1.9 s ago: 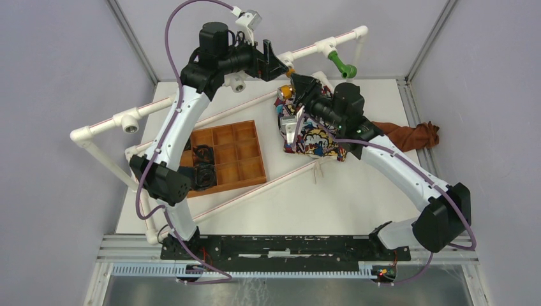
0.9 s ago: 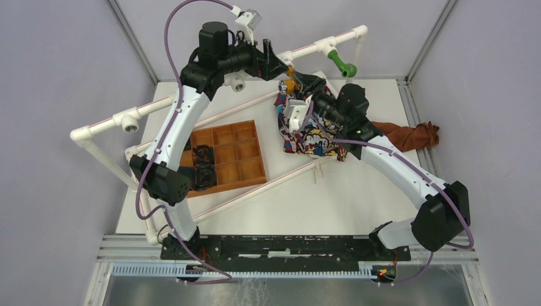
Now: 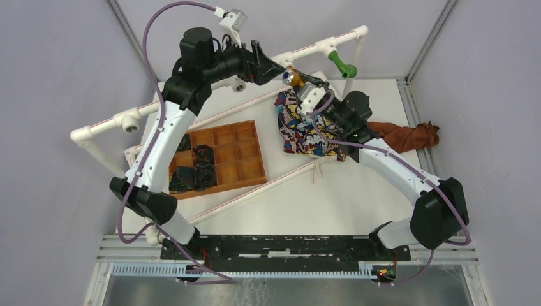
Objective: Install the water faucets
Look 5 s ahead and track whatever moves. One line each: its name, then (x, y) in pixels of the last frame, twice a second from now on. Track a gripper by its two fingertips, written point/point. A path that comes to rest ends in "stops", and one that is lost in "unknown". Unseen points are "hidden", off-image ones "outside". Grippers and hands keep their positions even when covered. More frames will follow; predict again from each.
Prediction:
robot's left gripper: (265, 61)/(282, 68) (258, 57)/(276, 61) (258, 56)/(276, 61) (257, 57)/(275, 61) (255, 57)/(273, 61) (255, 58)/(273, 62) stops

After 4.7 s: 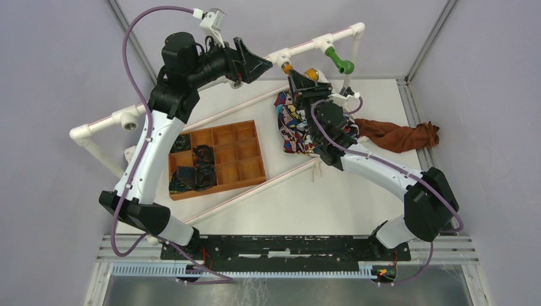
orange faucet: (300, 78) (298, 77) (299, 81) (309, 101) (316, 122) (310, 143) (307, 144) (307, 144) (302, 143) (295, 141) (290, 139)
robot's left gripper: (252, 58)/(270, 62) (250, 59)/(268, 64) (250, 63)/(268, 67) (248, 64)/(266, 69) (260, 95)/(276, 110) (295, 123)/(313, 138) (297, 123)/(313, 133) (307, 133)/(319, 141) (302, 134)/(313, 141) (283, 126)/(294, 133) (286, 127)/(295, 134)
robot's right gripper: (290, 71)/(290, 75) (288, 69)/(286, 75) (286, 70)/(284, 76) (302, 96)/(302, 100) (308, 124)/(314, 119) (300, 143)/(304, 135) (297, 144)/(300, 137) (297, 145)/(301, 137) (296, 147)/(304, 133) (310, 149)/(331, 125) (297, 155)/(312, 127)

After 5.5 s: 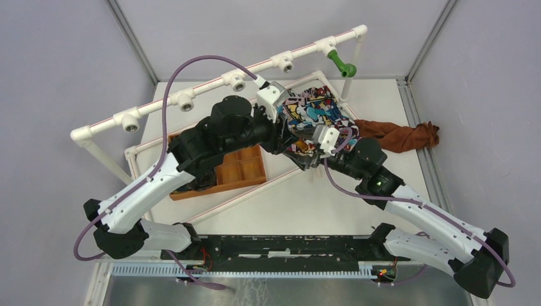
robot's right gripper: (281, 150)/(289, 132) (280, 145)/(285, 133) (278, 143)/(283, 133) (276, 148)/(283, 130) (275, 151)/(284, 131) (275, 149)/(283, 132) (276, 146)/(281, 135) (275, 148)/(281, 134) (273, 152)/(283, 131) (273, 151)/(280, 135) (273, 149)/(279, 137)

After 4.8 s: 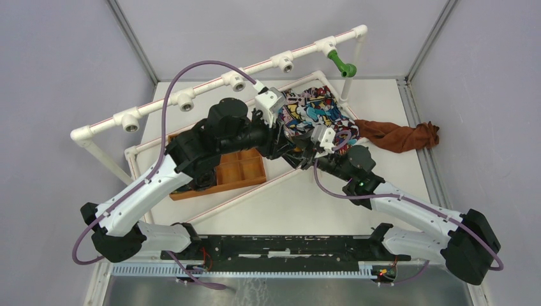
orange faucet: (292, 147) (292, 147) (292, 146) (292, 144) (296, 140) (308, 117) (307, 105) (296, 102) (292, 98) (290, 94) (290, 92)
robot's left gripper: (287, 137)/(296, 144) (287, 136)/(295, 144) (286, 136)/(295, 143) (284, 134)/(292, 141) (280, 114)/(300, 130) (273, 46)/(297, 53) (270, 48)/(291, 50) (273, 50)/(292, 52) (277, 57)/(295, 60) stops
robot's right gripper: (273, 148)/(278, 138) (272, 150)/(279, 135) (275, 146)/(278, 139) (272, 144)/(276, 137) (283, 142)/(288, 136) (306, 116)/(312, 110) (304, 103)/(309, 98) (294, 101)/(296, 96) (292, 94)/(295, 89) (289, 89)/(291, 84) (287, 88)/(289, 83)

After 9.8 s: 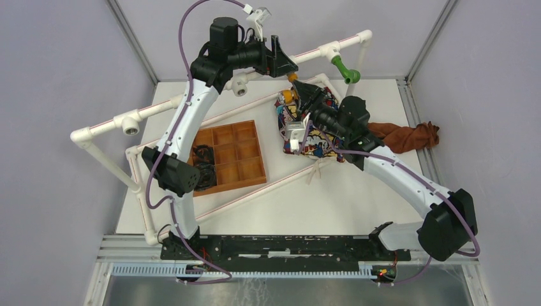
robot's right gripper: (293, 87)/(294, 82) (292, 86)/(294, 79) (292, 85)/(296, 79) (294, 87)/(299, 80) (293, 88)/(301, 81) (292, 90)/(299, 87) (294, 91)/(300, 87) (295, 95)/(310, 88) (296, 99)/(318, 86) (300, 111)/(319, 94) (311, 123)/(329, 104)

